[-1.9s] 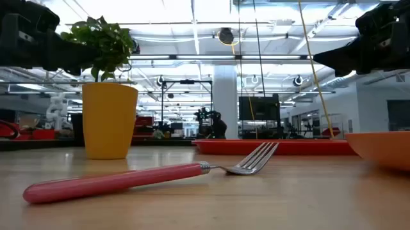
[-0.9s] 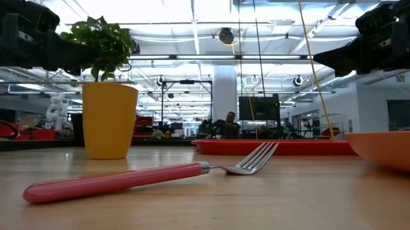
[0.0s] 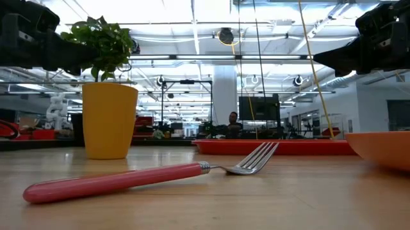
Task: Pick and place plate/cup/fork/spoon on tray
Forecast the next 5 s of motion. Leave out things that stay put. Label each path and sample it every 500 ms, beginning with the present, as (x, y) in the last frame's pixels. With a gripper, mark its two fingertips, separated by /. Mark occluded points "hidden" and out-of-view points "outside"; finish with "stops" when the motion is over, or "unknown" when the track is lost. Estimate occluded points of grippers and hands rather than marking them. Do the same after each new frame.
yellow cup: (110, 120) (110, 120) (110, 120) (110, 120) (110, 120) (110, 120) (110, 120) (113, 118) (129, 108) (189, 42) (217, 49)
robot's left gripper: (100, 54)/(98, 53) (100, 50)/(98, 49) (100, 29)/(98, 28) outside outside (115, 13)/(99, 1) (107, 71)/(86, 67) (98, 94)/(80, 94) (116, 84)/(115, 84) (178, 29)/(177, 29) (207, 44)/(206, 44)
robot's right gripper: (317, 65)/(317, 65) (317, 65)/(317, 65) (317, 66)/(317, 66) (316, 62)/(316, 62) (317, 60)/(317, 60) (317, 60)/(317, 60) (317, 60)/(317, 60) (317, 60)/(317, 60) (325, 52)/(325, 52) (327, 60)/(327, 60) (320, 80)/(320, 80)

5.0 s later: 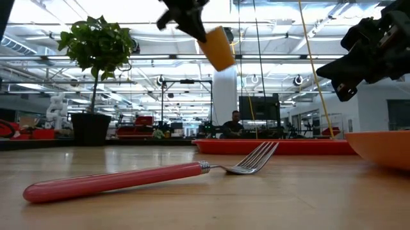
yellow cup: (217, 49) (223, 91) (218, 106) (214, 120) (211, 128) stops
orange plate: (386, 149) (386, 149) (386, 149) (386, 149) (386, 149) (386, 149) (386, 149) (386, 149) (384, 149) (382, 149) (377, 128)
robot's left gripper: (207, 44)/(206, 44) (216, 85)/(216, 85) (210, 114)/(209, 114) (207, 116)/(205, 118) (209, 103)/(208, 105) (195, 64)/(194, 62) (192, 26)/(188, 21) outside (193, 14)/(189, 6) outside outside
robot's right gripper: (320, 80)/(320, 80) (320, 81)/(320, 81) (320, 81)/(320, 81) (321, 81)/(321, 81) (337, 82)/(335, 85) (373, 31)/(363, 43) outside outside outside outside outside

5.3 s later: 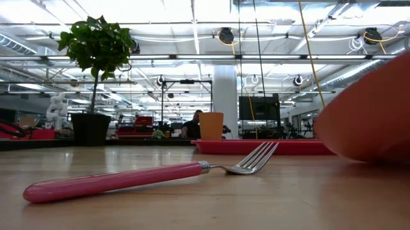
orange plate: (373, 114) (362, 85) (332, 87) (302, 90) (277, 98) (271, 130) (266, 139) stops
robot's left gripper: outside outside outside outside outside outside outside outside outside (257, 60)/(262, 47) (260, 123)/(257, 121)
robot's right gripper: outside outside outside (315, 27)/(315, 27) (284, 93)/(284, 93) (278, 127)/(278, 127) (270, 129)/(269, 128) (271, 119)/(270, 115) (304, 74)/(300, 76) (371, 36)/(350, 50) (393, 56)/(369, 71)

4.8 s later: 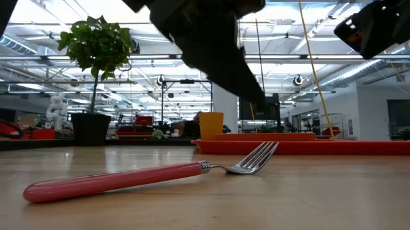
fork with red handle: (151, 175) (151, 175) (141, 174) (143, 159) (196, 85) (235, 41) (251, 43) (264, 44) (266, 42) (274, 34) (287, 21)
robot's left gripper: (261, 101)/(258, 96) (265, 128)/(260, 124) (270, 167)/(260, 161) (263, 155)/(261, 154) (263, 54)/(263, 54) outside (269, 7)/(269, 7) (277, 1)/(277, 1) outside outside (270, 17)/(277, 7)
robot's right gripper: (385, 35)/(361, 50) (390, 68)/(368, 84) (377, 48)/(360, 63) (357, 42)/(349, 50) (301, 25)/(299, 29) (271, 30)/(271, 32) (259, 35)/(262, 44) (259, 37)/(261, 47) (259, 33)/(260, 34) (271, 16)/(271, 17) outside

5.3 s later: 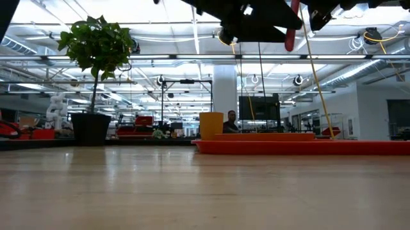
fork with red handle: (294, 13) (285, 16) (265, 27) (264, 39) (265, 36) (266, 33) (266, 32) (265, 32) (279, 31) (287, 56) (304, 87)
robot's left gripper: (286, 36)/(300, 23) (289, 41)/(292, 39) (262, 46)/(264, 46) (255, 62)/(257, 63) (250, 63)/(252, 64) (256, 57)/(258, 58) (260, 57)/(262, 57) (264, 57)/(267, 57) (242, 32)/(259, 33) (216, 17)/(226, 12) (219, 13)/(228, 9)
robot's right gripper: outside outside (270, 8)/(273, 17) (266, 14)/(273, 22) (266, 21)/(273, 27) (269, 25)/(277, 30) (265, 26)/(273, 31) (264, 27)/(266, 28) (279, 23)/(280, 24) (284, 49)/(285, 51) (299, 87)/(302, 88)

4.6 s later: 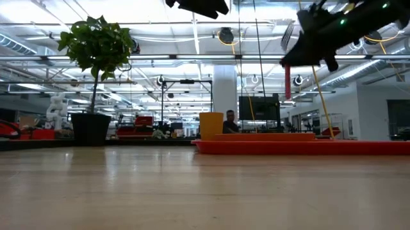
fork with red handle: (288, 63) (308, 93) (319, 114) (322, 125) (321, 132) (320, 134) (321, 138) (322, 141) (322, 141) (322, 141) (323, 144)
robot's left gripper: (217, 17)/(227, 12) (219, 12)/(229, 8) (220, 12)/(229, 8) (219, 12)/(228, 8) (221, 11)/(230, 7) (221, 11)/(230, 7) (222, 11)/(230, 6) stops
robot's right gripper: (284, 63)/(285, 64) (304, 93)/(307, 93) (315, 114)/(317, 114) (318, 124)/(321, 124) (317, 132)/(320, 132) (316, 132)/(318, 132) (313, 138)/(316, 138) (316, 137)/(319, 137) (314, 137)/(317, 137) (315, 141)/(318, 141) (313, 141)/(320, 141)

